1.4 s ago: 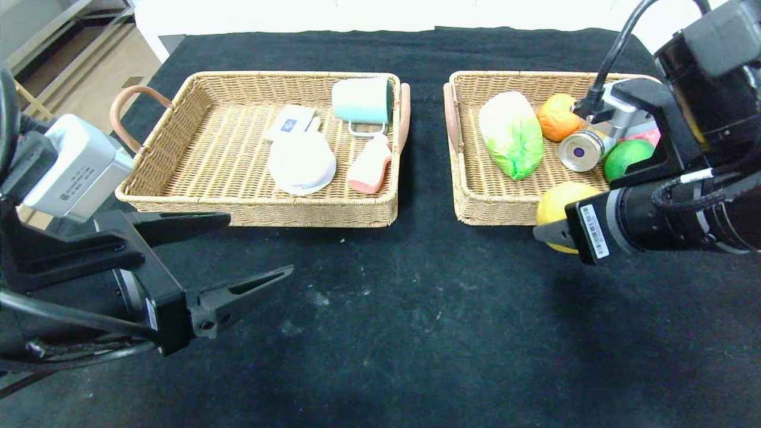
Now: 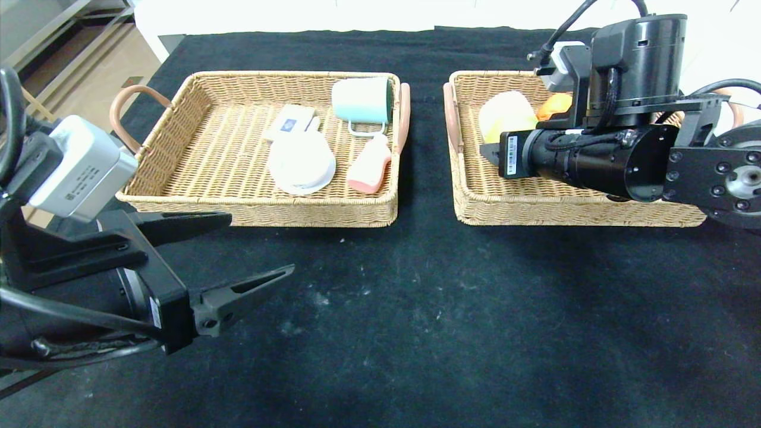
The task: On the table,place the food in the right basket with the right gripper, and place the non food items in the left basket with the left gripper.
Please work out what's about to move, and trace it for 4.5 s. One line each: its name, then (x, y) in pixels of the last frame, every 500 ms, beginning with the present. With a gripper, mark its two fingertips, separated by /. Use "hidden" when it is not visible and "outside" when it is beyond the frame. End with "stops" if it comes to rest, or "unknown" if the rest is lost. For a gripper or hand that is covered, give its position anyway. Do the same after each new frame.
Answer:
yellow pear: (510, 143) (505, 163) (499, 175) stops
robot's left gripper: (228, 220)/(285, 272) (229, 220)/(285, 273) (223, 215)/(281, 267) (148, 248)/(216, 293) outside/(38, 412) outside outside outside outside outside
robot's right gripper: (486, 148)/(532, 144) (480, 151)/(535, 146) (511, 169)/(575, 154) (681, 248)/(760, 217) outside outside outside outside outside outside

